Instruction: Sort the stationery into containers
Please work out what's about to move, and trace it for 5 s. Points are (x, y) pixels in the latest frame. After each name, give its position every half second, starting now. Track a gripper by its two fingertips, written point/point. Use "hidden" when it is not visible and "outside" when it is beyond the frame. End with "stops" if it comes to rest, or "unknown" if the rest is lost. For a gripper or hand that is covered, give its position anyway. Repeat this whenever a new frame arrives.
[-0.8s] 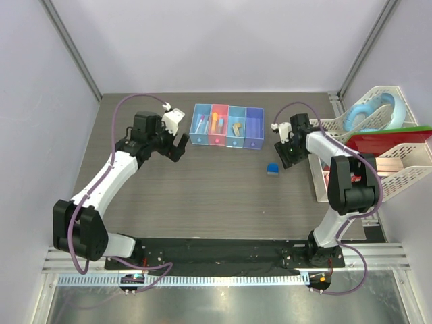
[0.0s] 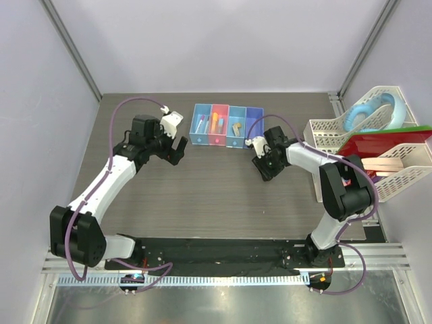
small blue sharpener: hidden (268, 167) (268, 167) (268, 167) (268, 167) (268, 167) (270, 169) (269, 169) (268, 167) (264, 143) (257, 115)
robot's left gripper: (165, 141)/(183, 154) (167, 145)/(184, 158) (170, 148)/(186, 162) (171, 149)/(187, 162) (171, 150)/(186, 163) (170, 151)/(186, 164) (170, 152)/(185, 166) (170, 154)/(185, 167) stops
robot's right gripper: (264, 179)/(270, 175) (270, 161)/(279, 154) (267, 170)/(275, 166) (264, 166)/(273, 163) (262, 166)/(273, 162) (260, 168)/(271, 163) (261, 171)/(270, 167) (266, 169)/(275, 165) (270, 169)/(271, 168) (267, 142)/(269, 141) (256, 117)/(259, 116)

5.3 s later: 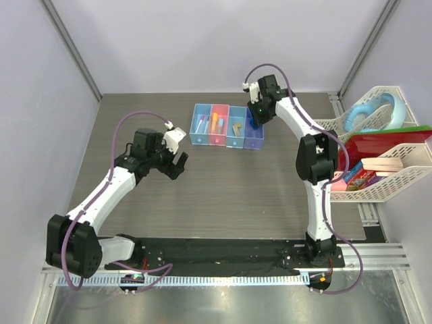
small blue sharpener: (254, 123) (254, 125) (253, 126) (254, 127) (254, 127) (254, 127) (254, 127) (254, 127) (254, 134) (255, 145) (256, 152)
four-compartment blue, pink and purple organizer: (227, 126) (227, 126) (227, 126) (227, 126) (227, 126) (227, 126) (227, 126) (227, 127) (228, 134) (228, 144) (228, 151)
robot's left gripper: (168, 156)/(184, 169) (168, 153)/(183, 167) (167, 154)/(183, 167) (167, 154)/(183, 167) (168, 139)/(185, 151) (172, 116)/(189, 125) (176, 114)/(192, 123) (181, 115)/(197, 123) (187, 125)/(202, 134) (184, 143)/(198, 153) (184, 151)/(198, 161)
robot's right gripper: (256, 125)/(258, 124) (254, 128)/(257, 127) (254, 128)/(257, 126) (250, 128)/(260, 122) (256, 109)/(268, 103) (263, 116)/(275, 112) (262, 129)/(274, 125) (261, 133)/(272, 129) (259, 141)/(270, 137) (260, 156)/(271, 151) (260, 165)/(272, 159)

